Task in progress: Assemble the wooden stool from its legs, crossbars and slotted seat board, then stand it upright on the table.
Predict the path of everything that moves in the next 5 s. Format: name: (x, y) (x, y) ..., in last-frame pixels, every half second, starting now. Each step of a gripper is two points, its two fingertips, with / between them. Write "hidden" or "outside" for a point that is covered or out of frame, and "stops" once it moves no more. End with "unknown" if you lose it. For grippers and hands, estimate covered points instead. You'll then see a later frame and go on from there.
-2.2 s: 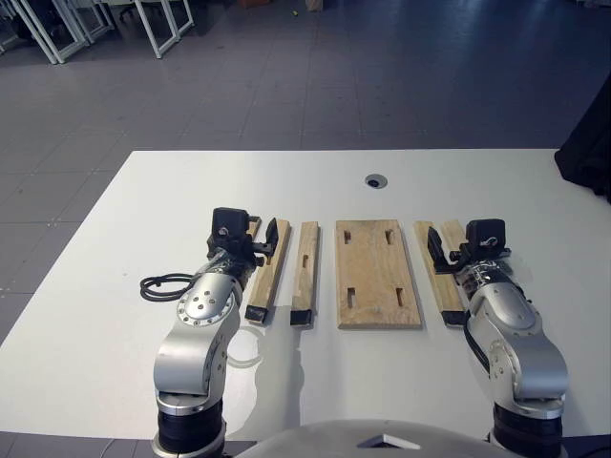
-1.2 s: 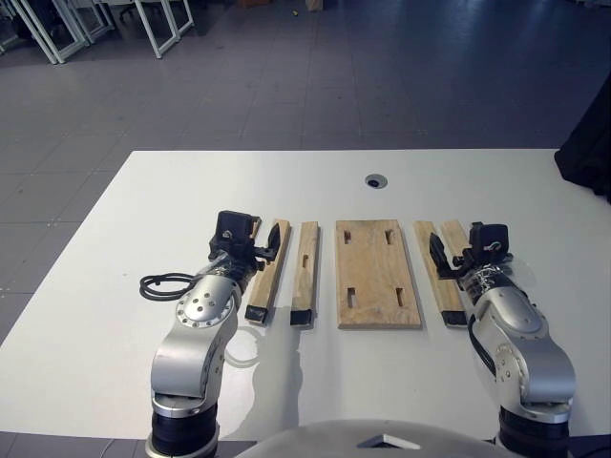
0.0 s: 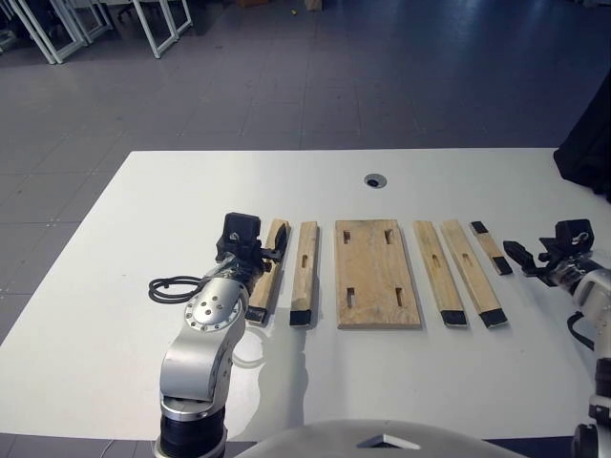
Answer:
short crossbar with black ends: (491, 247) (491, 247) (489, 248) (421, 213) (349, 181) (331, 198) (323, 207) (278, 220) (243, 231) (246, 234) (249, 238)
left gripper: (237, 221)/(284, 223) (238, 218)/(285, 221) (239, 217)/(286, 219) (287, 183)/(308, 196) (336, 149)/(331, 172) (340, 154)/(334, 170) (323, 168)/(318, 179) (270, 182)/(272, 187) (228, 195)/(237, 194) (235, 203)/(244, 202) (241, 210)/(251, 210)
right gripper: (503, 241)/(544, 239) (490, 259)/(527, 252) (486, 258)/(507, 253) (421, 227)/(438, 221) (351, 202)/(368, 192) (333, 219)/(349, 207) (337, 225)/(355, 214) (354, 231)/(381, 220) (366, 237)/(401, 224) stops

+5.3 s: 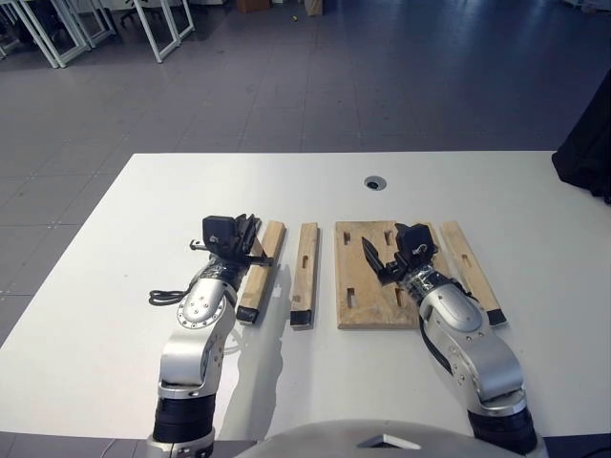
wooden leg with black tip: (262, 272) (262, 270) (261, 270) (263, 265) (264, 266) (299, 212) (334, 159) (371, 106) (416, 146) (440, 168) (477, 145)
short crossbar with black ends: (250, 240) (250, 240) (248, 239) (251, 235) (252, 236) (269, 178) (285, 120) (300, 79) (345, 117) (384, 138) (426, 116)
left gripper: (244, 215)/(255, 215) (245, 216)/(258, 217) (191, 114)/(246, 116) (179, 91)/(243, 92) (244, 303)/(266, 306) (274, 251)/(298, 252) (303, 198)/(329, 197) (330, 173)/(345, 171) (331, 194)/(351, 199) (277, 158)/(294, 163) (325, 253)/(344, 280)
right gripper: (362, 237)/(396, 223) (363, 231)/(397, 219) (362, 232)/(396, 219) (361, 236)/(395, 224) (372, 239)/(408, 231) (378, 218)/(409, 213) (384, 197)/(410, 195) (369, 153)/(364, 162) (368, 163)/(365, 170) (393, 184)/(398, 188) (427, 159)/(433, 166)

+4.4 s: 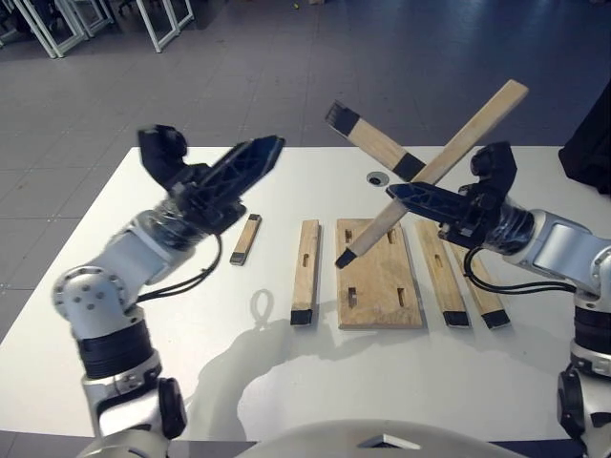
slotted wooden seat board: (377, 274) (377, 274) (355, 281) (333, 290) (328, 294) (333, 291) (342, 287) stops
wooden leg with black tip: (432, 173) (469, 150) (494, 136) (456, 178) (409, 222) (407, 218) (412, 212) (413, 212) (414, 211) (414, 211) (409, 209)
wooden leg with black tip: (305, 273) (305, 273) (298, 272) (292, 269) stops
short crossbar with black ends: (375, 142) (417, 120) (450, 109) (417, 156) (369, 207) (364, 209) (368, 205) (368, 206) (368, 206) (368, 207) (363, 208)
left gripper: (267, 139)/(284, 139) (315, 234)/(334, 257) (318, 261)/(325, 301) (297, 254)/(295, 302) (288, 255)/(287, 303) (291, 253)/(296, 298) (296, 250)/(311, 288) (298, 252)/(313, 290) (300, 253)/(314, 293) (302, 255)/(316, 295) (266, 245)/(295, 285)
right gripper: (386, 189)/(391, 192) (420, 164)/(426, 171) (443, 149)/(450, 157) (413, 192)/(422, 194) (375, 240)/(386, 235) (373, 246)/(385, 238) (373, 252)/(387, 239) (407, 237)/(430, 231) (441, 222)/(473, 222) (475, 207)/(516, 214) (463, 296)/(496, 288)

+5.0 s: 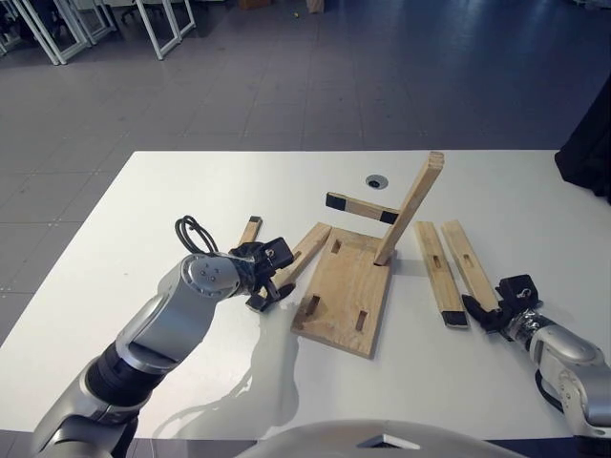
slotted wooden seat board: (344, 291) (344, 291) (361, 291) (361, 291) (361, 291) (362, 292) (363, 293) (364, 294) (368, 297) (372, 301) (375, 304)
wooden leg with black tip: (409, 209) (409, 209) (396, 196) (396, 196) (396, 196) (396, 196) (396, 197) (396, 197) (397, 199) stops
wooden leg with black tip: (474, 273) (498, 222) (462, 88) (335, 146) (279, 174) (277, 184) (278, 194) (279, 205) (284, 213) (291, 220) (298, 224)
short crossbar with black ends: (363, 208) (363, 208) (350, 208) (350, 208) (350, 208) (350, 209) (350, 210) (350, 210) (352, 213) (354, 218) (356, 221)
left gripper: (266, 245)/(295, 285) (283, 270)/(297, 311) (307, 219)/(338, 251) (327, 175)/(324, 188) (316, 156)/(314, 157) (303, 164)/(310, 166) (302, 179)/(311, 188) (301, 194)/(311, 209) (305, 204)/(315, 222) (312, 211)/(321, 228) (319, 216)/(326, 233)
right gripper: (463, 296)/(496, 288) (489, 246)/(516, 243) (459, 144)/(492, 139) (374, 212)/(397, 190) (377, 224)/(381, 197) (400, 235)/(399, 206) (398, 270)/(403, 237) (395, 306)/(408, 268) (398, 321)/(412, 281) (405, 323)/(415, 282) (410, 324)/(418, 283)

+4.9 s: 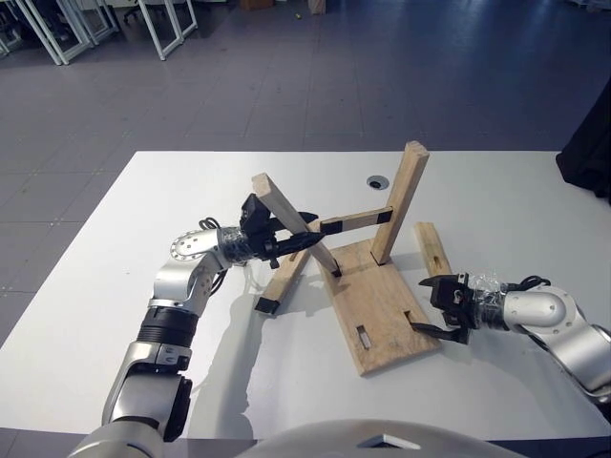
slotted wooden seat board: (376, 304) (373, 301) (370, 297) (369, 293) (367, 290) (367, 290) (360, 291) (352, 293) (345, 294) stops
wooden leg with black tip: (399, 203) (397, 201) (398, 199) (404, 200) (399, 197) (399, 197) (394, 197) (388, 198) (384, 199) (387, 199) (391, 199)
wooden leg with black tip: (297, 225) (302, 218) (309, 211) (319, 209) (317, 206) (316, 206) (310, 206) (302, 205) (298, 205) (302, 202) (306, 198)
short crossbar with black ends: (356, 221) (355, 217) (356, 214) (360, 215) (354, 212) (354, 210) (349, 211) (343, 211) (340, 212) (343, 211) (347, 209)
left gripper: (318, 217)/(326, 234) (322, 212)/(329, 228) (328, 208)/(334, 224) (336, 208)/(343, 225) (334, 204)/(340, 221) (332, 206)/(338, 221) (323, 220)/(329, 236) (313, 238)/(318, 255) (297, 220)/(306, 243) (249, 208)/(276, 227) (201, 263)/(244, 266)
right gripper: (411, 324)/(418, 283) (406, 320)/(416, 280) (402, 316)/(413, 276) (385, 284)/(397, 251) (329, 168)/(346, 162) (329, 198)/(346, 188) (339, 246)/(352, 233) (350, 299)/(359, 283) (355, 329)/(362, 313) (356, 300)/(367, 288) (361, 257)/(376, 246)

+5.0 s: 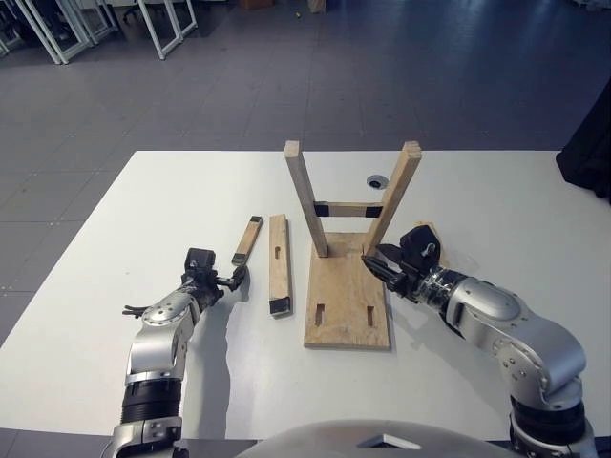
short crossbar with black ends: (246, 240) (247, 241) (235, 254) (292, 192) (321, 181) (334, 186) (342, 194) (423, 205) (460, 229) (458, 238) (454, 242)
left gripper: (201, 263)/(244, 266) (239, 245)/(257, 248) (224, 264)/(241, 264) (273, 206)/(296, 214) (301, 198)/(325, 206) (312, 201)/(335, 212) (316, 207)/(343, 222) (260, 235)/(299, 239) (221, 255)/(266, 250) stops
right gripper: (361, 257)/(376, 246) (358, 256)/(372, 245) (360, 249)/(374, 238) (335, 161)/(344, 168) (318, 157)/(327, 165) (316, 159)/(324, 166) (321, 165)/(329, 171) (411, 180)/(422, 184) (455, 207)/(468, 209) (452, 218)/(465, 219) (447, 222)/(460, 223)

